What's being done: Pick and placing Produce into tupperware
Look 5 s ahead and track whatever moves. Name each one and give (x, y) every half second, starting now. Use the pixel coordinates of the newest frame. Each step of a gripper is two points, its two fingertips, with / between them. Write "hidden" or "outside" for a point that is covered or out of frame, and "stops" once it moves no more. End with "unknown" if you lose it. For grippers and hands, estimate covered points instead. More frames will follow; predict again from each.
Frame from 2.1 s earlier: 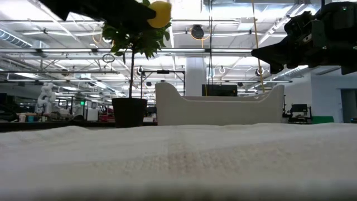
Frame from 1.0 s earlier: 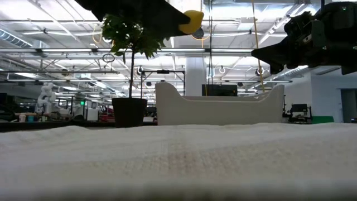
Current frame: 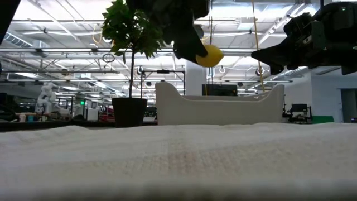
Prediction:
yellow lemon: (210, 56) (200, 74) (195, 80) (195, 80) (206, 73) (214, 87) (208, 80) (205, 77) (198, 89) (191, 90) hidden
robot's left gripper: (207, 64)/(206, 55) (202, 80)/(195, 77) (199, 84)/(185, 86) (199, 85)/(185, 88) (211, 74)/(197, 78) (211, 96)/(204, 102) (206, 79)/(202, 82) (202, 73)/(203, 74) (190, 89)/(195, 91) (184, 92)/(191, 93) (183, 112)/(192, 115)

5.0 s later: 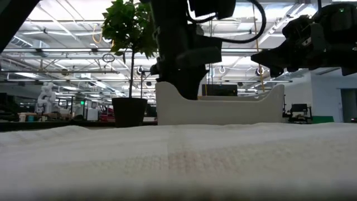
robot's left gripper: (183, 110)/(192, 113) (182, 114)/(191, 117) (183, 117)/(189, 120) (182, 118)/(188, 122) (182, 120)/(187, 122) (182, 120)/(187, 122) (182, 121)/(186, 122) (182, 120)/(188, 122) (192, 84)/(196, 80) (192, 78)/(192, 77) (198, 31)/(198, 31)

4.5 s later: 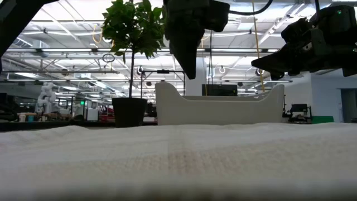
robot's left gripper: (192, 78)/(192, 77) (198, 31)/(198, 31) outside (148, 6)/(148, 6) (122, 15)/(122, 15) (107, 40)/(107, 40) (98, 56)/(98, 56) (89, 48)/(89, 48) (83, 53)/(83, 53) (82, 50)/(82, 50) (83, 53)/(83, 53)
robot's right gripper: (252, 64)/(252, 64) (251, 59)/(251, 59) (251, 53)/(251, 53) (251, 52)/(251, 52) (252, 50)/(252, 50) (253, 48)/(253, 48) (257, 50)/(257, 50) (263, 38)/(263, 38) (272, 27)/(272, 27) (273, 34)/(273, 34) (269, 43)/(269, 43)

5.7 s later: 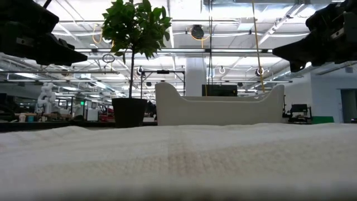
robot's right gripper: (273, 52)/(273, 52) (273, 54)/(273, 54) (266, 57)/(266, 57) (251, 76)/(251, 76) (238, 92)/(238, 92) (235, 100)/(235, 100) (236, 100)/(236, 100) (238, 103)/(238, 103) (239, 103)/(239, 103) (237, 102)/(237, 102) (238, 76)/(238, 76)

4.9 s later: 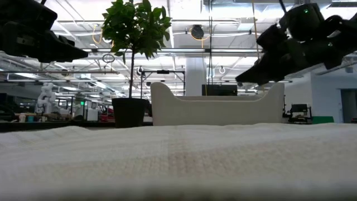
robot's left gripper: (87, 56)/(86, 55) (86, 55)/(86, 55) (86, 56)/(86, 56) (87, 54)/(86, 54) (85, 53)/(85, 53) (85, 52)/(84, 52) (83, 51)/(83, 51) (83, 51)/(83, 51) (83, 51)/(83, 51) stops
robot's right gripper: (235, 80)/(235, 80) (246, 62)/(246, 62) (258, 39)/(258, 39) (269, 37)/(269, 37) (275, 33)/(275, 33) (276, 33)/(276, 33) (279, 30)/(279, 30) (276, 35)/(276, 35) (277, 39)/(277, 39) stops

